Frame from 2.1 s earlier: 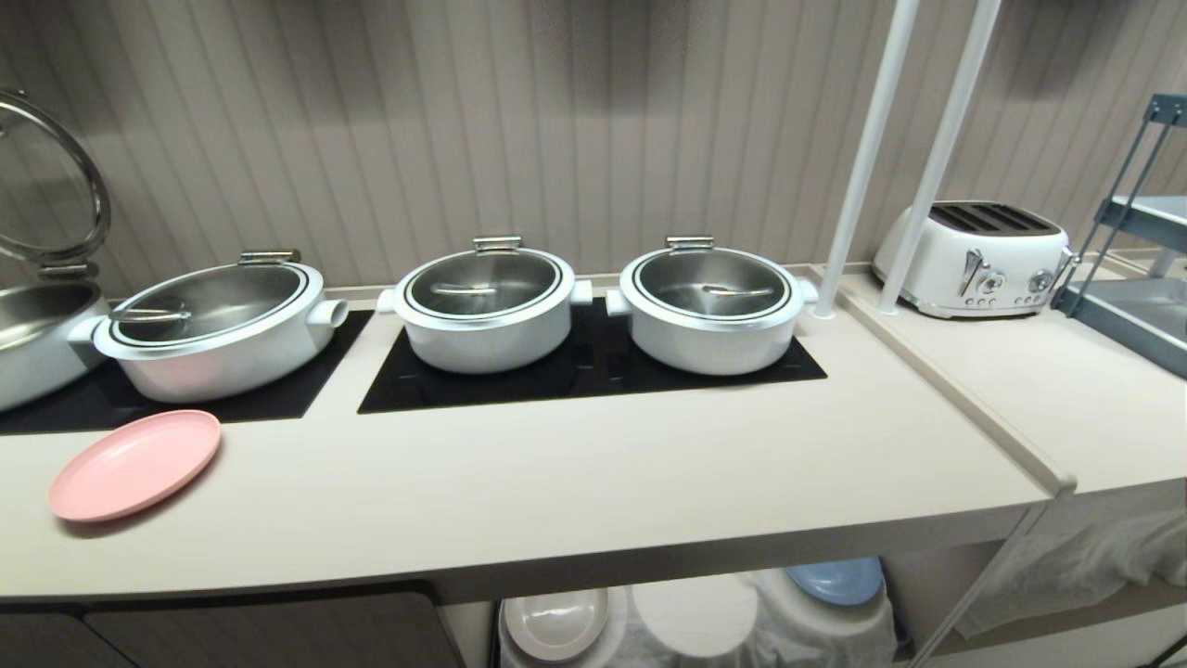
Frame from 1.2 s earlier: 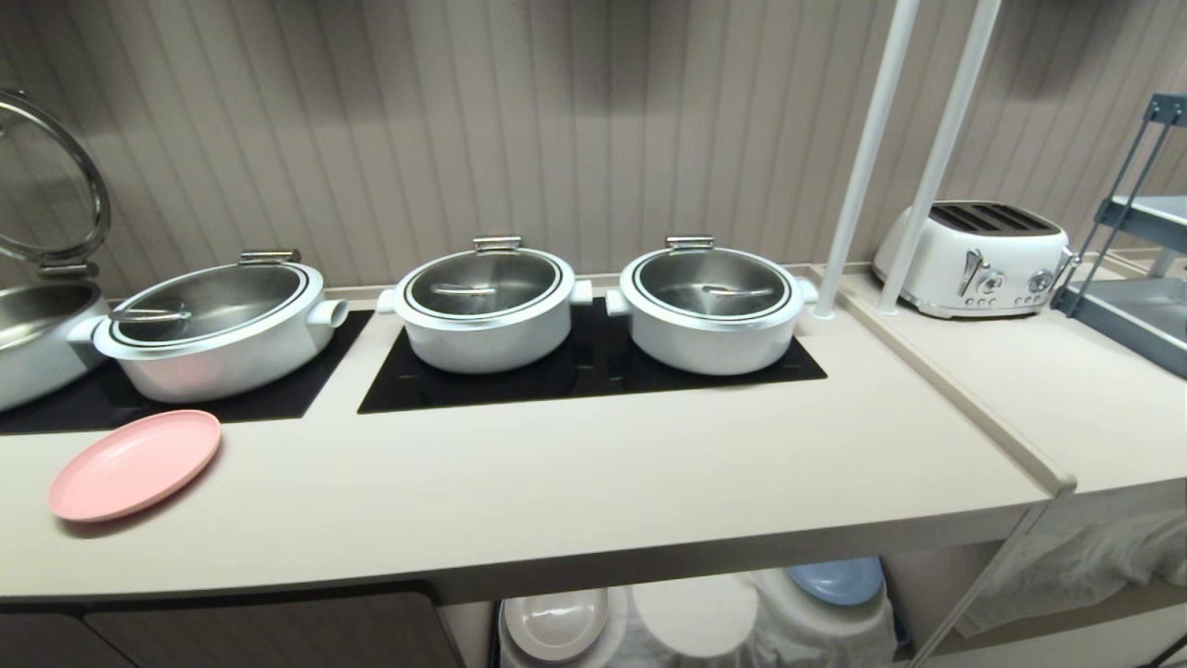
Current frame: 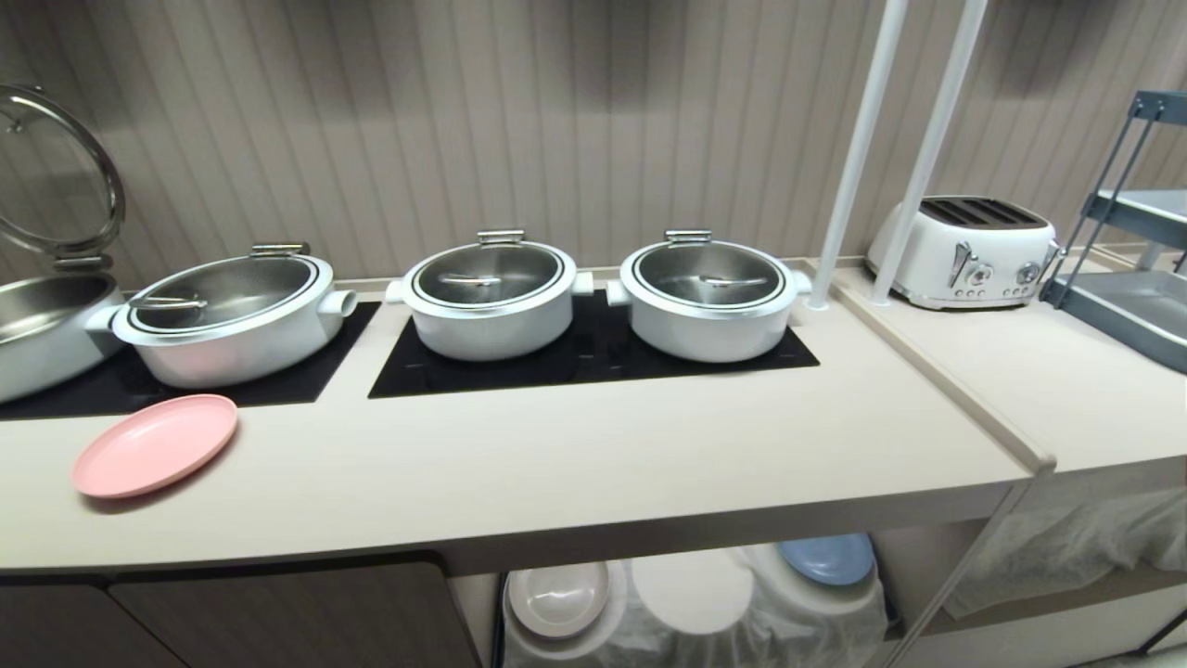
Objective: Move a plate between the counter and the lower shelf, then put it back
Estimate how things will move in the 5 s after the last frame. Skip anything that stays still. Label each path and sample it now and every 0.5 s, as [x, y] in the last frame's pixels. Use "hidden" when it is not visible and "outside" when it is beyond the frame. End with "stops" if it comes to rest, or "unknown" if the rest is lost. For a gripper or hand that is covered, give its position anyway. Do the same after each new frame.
pink plate: [156, 445] [156, 445] [156, 445] [157, 446] [176, 451] [211, 456] [278, 459] [339, 460] [367, 462] stops

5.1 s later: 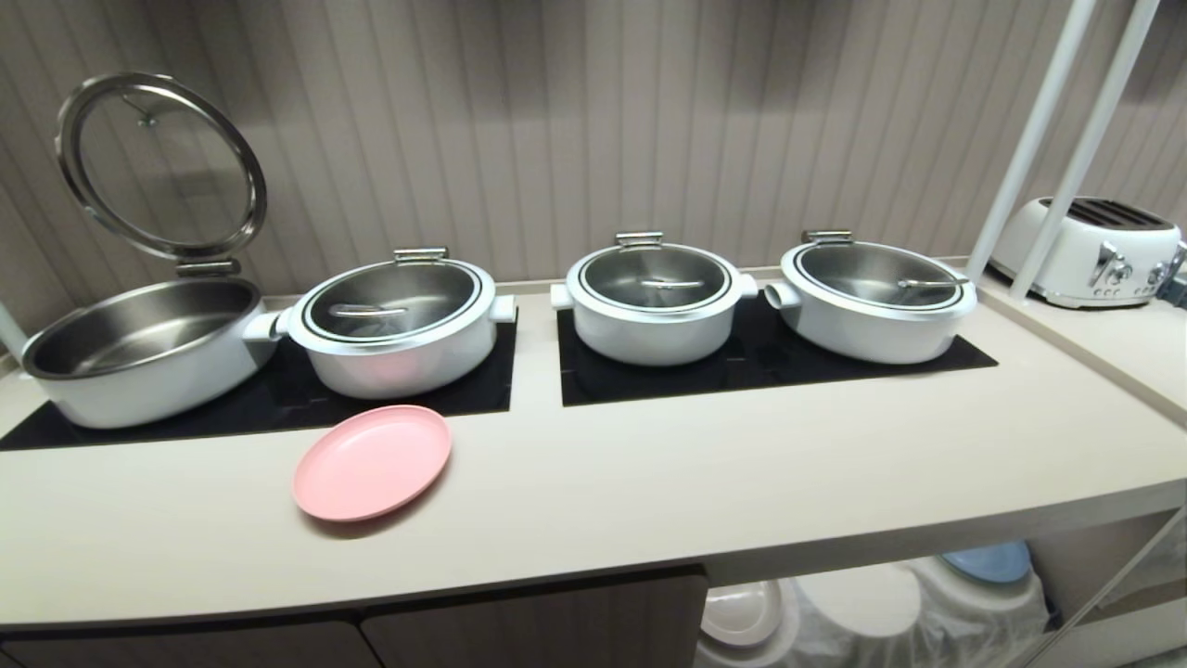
robot's left gripper: outside outside outside [97, 418] [189, 434] [244, 449] [266, 464] [269, 463] [266, 459] [273, 460] [279, 468]

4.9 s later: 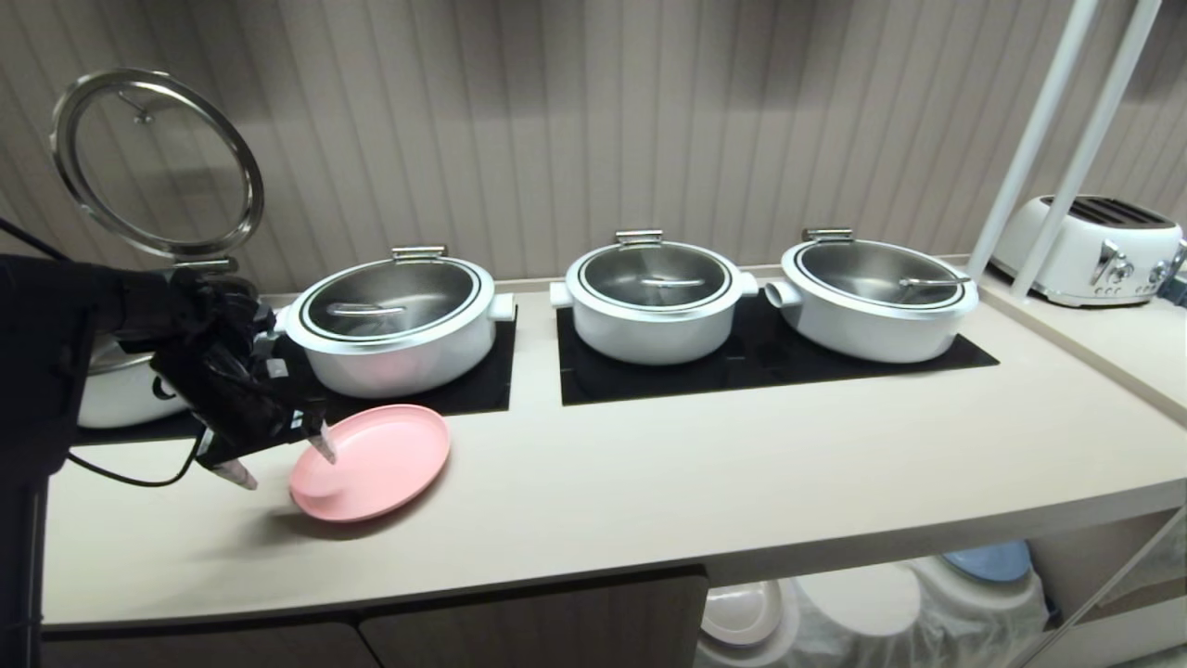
pink plate: [371, 462] [371, 462] [371, 462] [371, 462] [370, 461] [364, 461] [347, 477] [330, 493] [306, 520] [283, 560] [279, 602]
robot's left gripper: [278, 466] [281, 472] [286, 476] [288, 480] [288, 476] [278, 472] [257, 482] [220, 506] [181, 547] [139, 594] outside

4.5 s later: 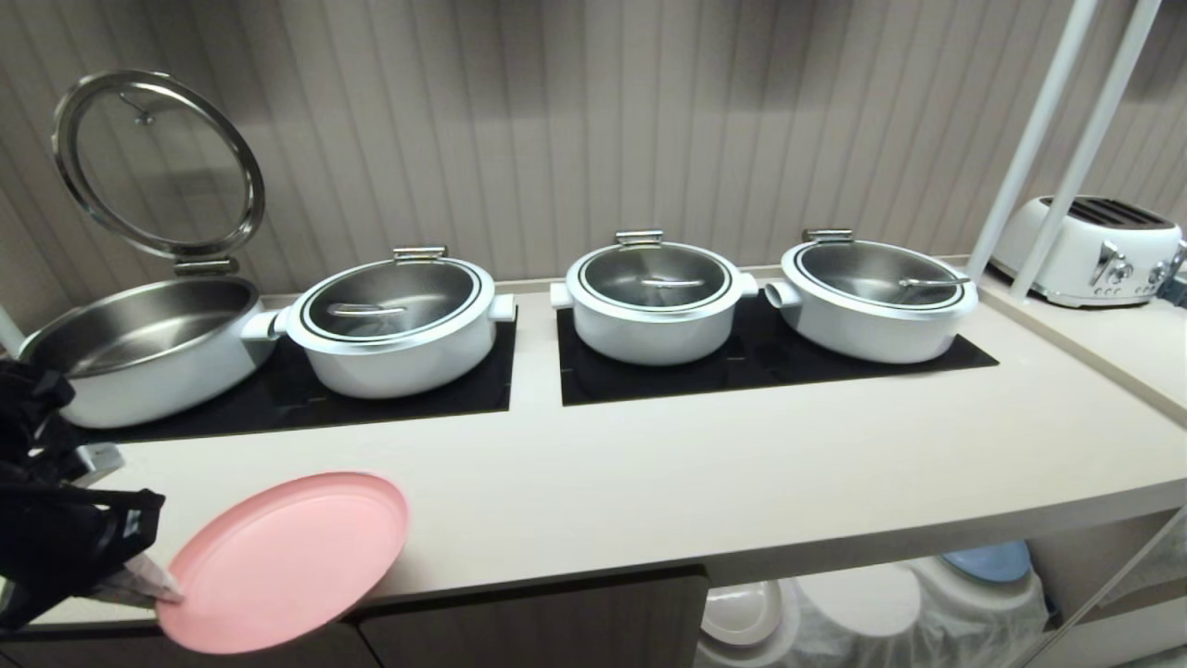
pink plate: [282, 562] [278, 605] [275, 647] [273, 649] [280, 646] [288, 648] stops
robot's left gripper: [136, 599] outside outside outside outside outside outside outside outside stops

